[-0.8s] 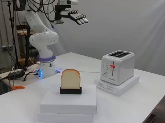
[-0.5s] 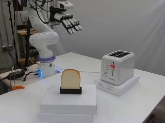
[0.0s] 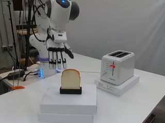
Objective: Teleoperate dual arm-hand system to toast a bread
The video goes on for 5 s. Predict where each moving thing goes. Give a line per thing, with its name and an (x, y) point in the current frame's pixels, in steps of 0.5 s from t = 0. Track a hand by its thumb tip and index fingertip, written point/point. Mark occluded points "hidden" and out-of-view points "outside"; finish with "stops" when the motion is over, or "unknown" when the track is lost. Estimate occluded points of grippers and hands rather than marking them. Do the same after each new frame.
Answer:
slice of bread: (71, 80) (70, 79) (86, 65) (105, 48) (126, 46) (129, 43) (125, 43) (122, 45) (122, 47) (124, 48) (123, 54)
five-fingered robot hand: (72, 58)/(65, 68) (71, 69)/(68, 73) (84, 59)/(85, 58) (102, 43)/(106, 38) (123, 42)/(130, 40) (126, 38)/(133, 37) (124, 39)/(131, 38) (121, 42)/(128, 42) (121, 43)/(129, 43) (122, 44)/(131, 45) (124, 47)/(135, 48)

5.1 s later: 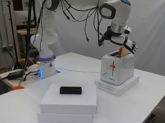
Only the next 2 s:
slice of bread: (123, 55) (124, 54) (124, 54) (124, 58) hidden
red toaster lever: (112, 66) hidden hidden (114, 75) (114, 75)
five-fingered robot hand: (124, 47)/(136, 49) (115, 65)/(122, 70) (114, 74)/(122, 81) (112, 74)/(118, 88) (118, 61)/(126, 69)

